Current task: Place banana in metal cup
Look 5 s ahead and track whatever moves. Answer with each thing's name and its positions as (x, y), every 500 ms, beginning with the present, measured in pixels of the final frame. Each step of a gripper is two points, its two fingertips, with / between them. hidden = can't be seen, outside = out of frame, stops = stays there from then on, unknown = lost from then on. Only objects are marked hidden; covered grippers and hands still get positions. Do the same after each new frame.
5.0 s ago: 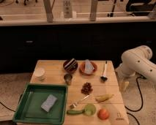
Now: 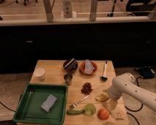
yellow banana: (104, 98) (102, 97) (100, 95) (98, 94) (97, 93) (95, 91) (93, 90) (91, 88) (89, 87) (88, 86) (86, 84)
robot's right gripper: (110, 107)/(102, 91) (110, 108)/(102, 92) (109, 107)/(103, 93) (107, 102)/(105, 97) (107, 98)/(106, 97) (106, 95)/(105, 94) (100, 91)/(99, 90) (96, 89)/(95, 88) (91, 87)/(90, 86) (86, 86)/(85, 85) (82, 84)/(81, 83)

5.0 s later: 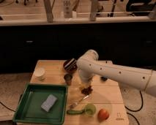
yellow banana: (86, 84) (84, 83) (83, 82) (81, 81) (80, 80) (78, 79) (77, 78) (75, 77) (74, 76) (72, 75) (71, 74)
robot's right gripper: (82, 84)/(81, 83) (80, 83)/(79, 82) (77, 81)/(77, 80) (75, 79)/(74, 79) (73, 77)/(72, 76) (73, 75)/(72, 74) (72, 73)/(71, 72) (72, 72)/(71, 71) stops

